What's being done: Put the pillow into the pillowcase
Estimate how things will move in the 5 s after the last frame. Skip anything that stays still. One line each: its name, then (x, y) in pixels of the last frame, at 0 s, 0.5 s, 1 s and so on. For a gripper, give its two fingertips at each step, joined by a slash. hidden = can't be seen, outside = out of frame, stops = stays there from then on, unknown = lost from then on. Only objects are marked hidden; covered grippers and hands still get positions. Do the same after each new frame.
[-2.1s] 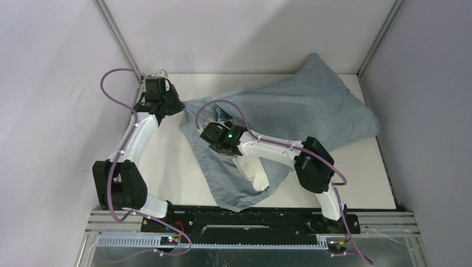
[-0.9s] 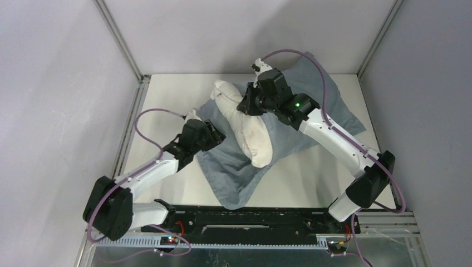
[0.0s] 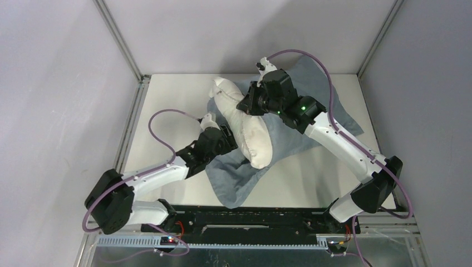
robot's left gripper: (232, 142)/(241, 138) (238, 142)/(239, 141) (227, 141)/(227, 141) (215, 148)/(215, 148) (225, 144)/(229, 143) (221, 145)/(231, 142) (225, 145)/(229, 144) (201, 132)/(201, 132) (201, 126)/(201, 126) (204, 129)/(204, 129) (210, 131)/(210, 131)
robot's right gripper: (238, 106)/(239, 106) (238, 107)/(239, 107) (244, 103)/(245, 103) (245, 114)/(245, 114) (236, 110)/(237, 110) (236, 107)/(236, 107) (236, 109)/(236, 109) (237, 132)/(237, 132) (228, 140)/(228, 140) (229, 128)/(230, 128) (218, 120)/(231, 115)

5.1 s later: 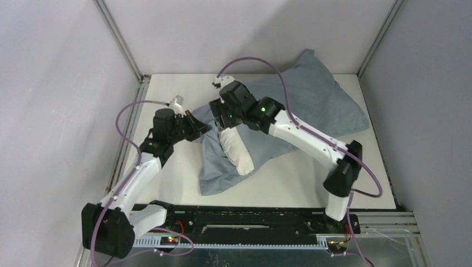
white pillow: (285, 115) (285, 113) (285, 111) (280, 112) (279, 112) (274, 111) (271, 111) (272, 111) hidden (271, 117) (271, 117)
grey-blue pillowcase: (279, 119) (278, 117) (276, 115) (270, 118) (269, 117) (267, 114) (264, 113) (266, 114) (266, 115) (263, 120) (263, 120)
robot's left gripper: (211, 127)/(211, 127) (205, 114)/(205, 114) (198, 121)/(201, 120) (201, 144)/(208, 140) (202, 147)/(210, 142) (208, 135)/(208, 135) (207, 137)/(207, 137) (202, 134)/(202, 134) (203, 126)/(203, 126) (192, 149)/(202, 145) (188, 129)/(198, 126)
robot's right gripper: (217, 123)/(230, 117) (224, 162)/(236, 146) (235, 145)/(235, 145) (224, 141)/(224, 141) (222, 138)/(222, 138) (215, 126)/(215, 126) (210, 135)/(212, 135) (207, 118)/(217, 115) (213, 135)/(220, 132) (207, 116)/(222, 111) (216, 128)/(225, 123)

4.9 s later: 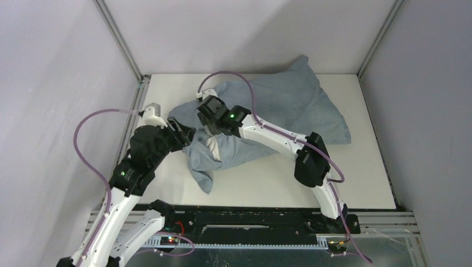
robot's left gripper: (185, 132)/(195, 129) (201, 137)/(212, 136) (198, 122)/(198, 122) (206, 105)/(206, 105) (198, 122)/(209, 120) (206, 134)/(217, 134) (196, 135)/(207, 135) (200, 126)/(200, 126) (202, 129)/(202, 129) (213, 122)/(213, 122) (225, 128)/(226, 128)
robot's right gripper: (212, 129)/(224, 122) (230, 111)/(230, 111) (220, 125)/(227, 122) (217, 130)/(226, 127) (226, 118)/(226, 118) (228, 125)/(228, 125) (224, 132)/(224, 132) (216, 128)/(216, 128) (212, 122)/(212, 122) (217, 110)/(217, 110) (217, 117)/(217, 117)

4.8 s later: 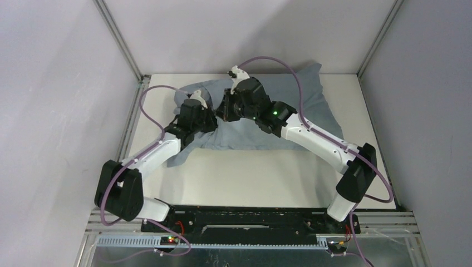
robot's left gripper: (222, 122)/(222, 122) (215, 133)/(222, 131) (217, 142)/(217, 142) (209, 147)/(212, 146) (200, 109)/(209, 103) (208, 98)/(213, 91) (213, 89)/(213, 89) (194, 67)/(194, 67) (195, 78)/(202, 73) (201, 98)/(218, 92) (205, 106)/(217, 98)
robot's right gripper: (215, 113)/(215, 113) (224, 124)/(224, 124) (216, 124)/(216, 124) (219, 143)/(219, 143) (221, 142)/(221, 142) (222, 142)/(222, 142) (221, 139)/(221, 139) (210, 146)/(212, 145) (206, 136)/(222, 130) (248, 127)/(267, 124) (257, 134)/(275, 131)

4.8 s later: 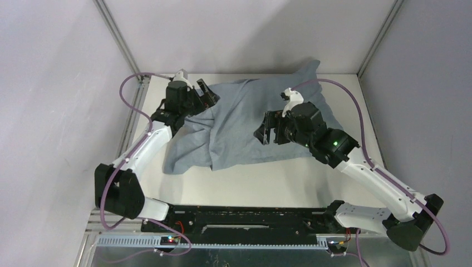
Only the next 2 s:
robot's left gripper: (202, 106)/(218, 97) (208, 97)/(211, 95) (201, 80)/(201, 80) (183, 85)/(199, 75) (187, 108)/(208, 105)
robot's right gripper: (255, 133)/(273, 130) (258, 134)/(276, 131) (259, 134)/(277, 131) (260, 132)/(279, 130) (263, 129)/(283, 127)

